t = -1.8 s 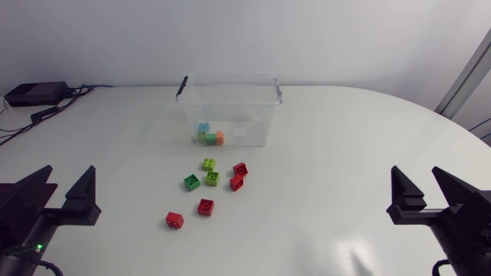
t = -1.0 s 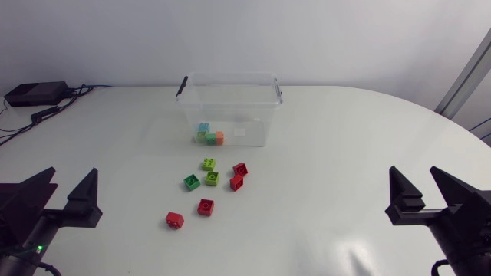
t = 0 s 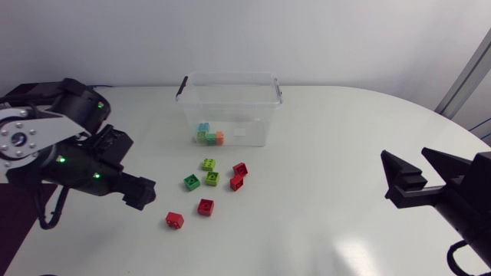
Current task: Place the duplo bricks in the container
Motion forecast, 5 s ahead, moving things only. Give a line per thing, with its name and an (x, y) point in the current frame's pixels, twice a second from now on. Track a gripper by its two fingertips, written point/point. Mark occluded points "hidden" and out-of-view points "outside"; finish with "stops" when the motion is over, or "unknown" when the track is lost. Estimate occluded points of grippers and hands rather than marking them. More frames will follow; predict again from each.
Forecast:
red duplo brick: (175, 220) (173, 217) (171, 215) (169, 212) (166, 170) (185, 90) (203, 94) (213, 117) (211, 122) stops
robot's left gripper: (124, 192)/(155, 205) (150, 216)/(177, 230) (164, 223)/(185, 233) (167, 215)/(177, 219) (163, 172)/(174, 175) (182, 93)/(193, 95) (202, 95)/(211, 97) (202, 90)/(218, 92) (186, 73)/(213, 76) (167, 71)/(198, 73) (165, 150)/(194, 161)
robot's right gripper: (379, 153)/(422, 152) (367, 157)/(409, 154) (334, 173)/(372, 164) (305, 184)/(338, 173) (283, 199)/(308, 177) (251, 208)/(271, 184) (232, 200)/(252, 178) (230, 194)/(249, 175) (229, 192)/(243, 177) (234, 190)/(243, 181) (247, 160)/(256, 152)

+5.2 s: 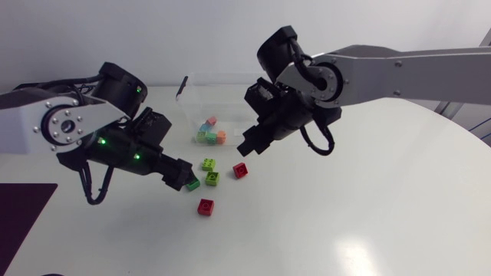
red duplo brick: hidden (252, 94) (254, 90) (257, 89) (249, 114) (246, 120) (245, 120) hidden hidden hidden hidden
dark green duplo brick: (192, 182) (192, 182) (192, 182) (195, 183) (188, 156) (191, 115) (197, 73) (206, 92) (216, 111) (225, 130) (225, 130)
robot's left gripper: (167, 171)/(194, 186) (176, 177)/(195, 194) (184, 186)/(198, 202) (192, 186)/(199, 194) (188, 167)/(193, 174) (183, 104)/(191, 109) (197, 78)/(204, 80) (207, 89)/(214, 91) (192, 78)/(213, 84) (169, 91)/(193, 99) (158, 138)/(181, 151)
robot's right gripper: (249, 147)/(259, 140) (250, 104)/(262, 98) (252, 94)/(263, 90) (255, 90)/(265, 87) (251, 92)/(276, 84) (241, 126)/(268, 113) (235, 161)/(259, 145) (233, 183)/(255, 167) (230, 179)/(251, 164) (234, 179)/(245, 172) (237, 179)/(246, 173)

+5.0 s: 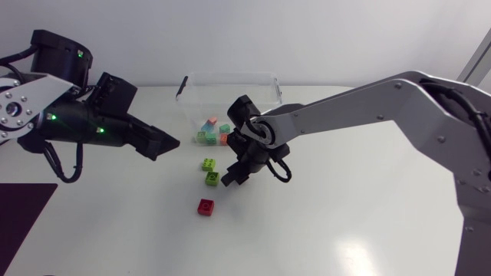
red duplo brick: (242, 173) hidden (249, 94) (257, 86) (253, 107) (250, 126) stops
red duplo brick: (206, 207) (206, 207) (206, 207) (209, 205) (203, 157) (199, 82) (214, 118) (213, 129) (213, 133) hidden (213, 133)
dark green duplo brick: (225, 130) (225, 130) (225, 130) (225, 130) (225, 130) (225, 130) (226, 129) (233, 129) stops
robot's left gripper: (158, 138)/(181, 151) (175, 194)/(195, 213) (191, 207)/(211, 220) (201, 211)/(210, 217) (194, 173)/(203, 178) (195, 82)/(204, 84) (198, 90)/(220, 94) (186, 135)/(216, 143) (191, 183)/(219, 189) (208, 186)/(221, 188) (205, 133)/(216, 136)
robot's right gripper: (237, 179)/(246, 173) (244, 147)/(255, 141) (248, 98)/(259, 93) (255, 90)/(266, 87) (250, 97)/(269, 91) (264, 105)/(292, 95) (271, 144)/(298, 130) (276, 149)/(304, 133) (278, 154)/(307, 138) (282, 160)/(310, 144) (284, 162)/(312, 147)

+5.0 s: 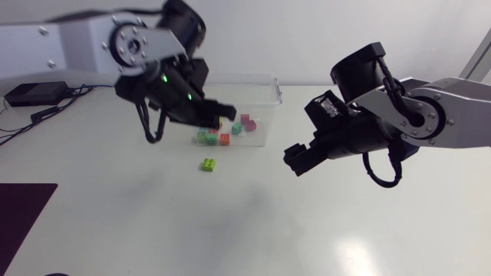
dark green duplo brick: (236, 129) (236, 129) (241, 129) (248, 130) stops
lime green duplo brick: hidden (216, 81) (223, 101) (232, 127) (232, 127) (232, 127) (233, 127) (235, 125) (238, 124) stops
lime green duplo brick: (209, 165) (209, 165) (209, 165) (209, 165) (209, 165) (208, 163) (206, 152) (213, 143) (220, 134) (224, 129) (224, 129)
robot's left gripper: (205, 133)/(216, 136) (211, 85)/(222, 85) (199, 85)/(222, 87) (176, 114)/(208, 119) (186, 156)/(213, 163) (195, 165)/(215, 171) (197, 141)/(207, 143) (203, 73)/(213, 75) (200, 89)/(222, 93) (143, 39)/(181, 43) (76, 90)/(121, 98)
robot's right gripper: (284, 162)/(312, 147) (285, 166)/(313, 150) (285, 168)/(313, 152) (286, 166)/(314, 150) (288, 166)/(316, 150) (304, 163)/(334, 147) (325, 160)/(357, 144) (332, 166)/(364, 150) (334, 168)/(366, 151) (358, 153)/(399, 135) (382, 154)/(429, 138)

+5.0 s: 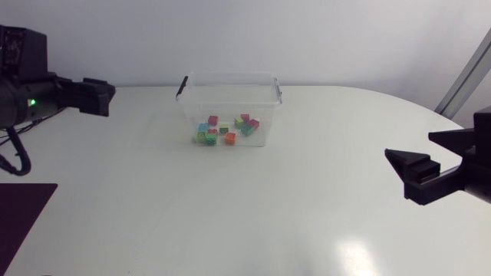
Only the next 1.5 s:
robot's left gripper: (76, 90)/(121, 98) (43, 128)/(92, 137) (31, 146)/(85, 155) (53, 164)/(100, 168)
robot's right gripper: (382, 154)/(429, 138) (410, 164)/(465, 151) (415, 168)/(471, 160) (394, 168)/(442, 165)

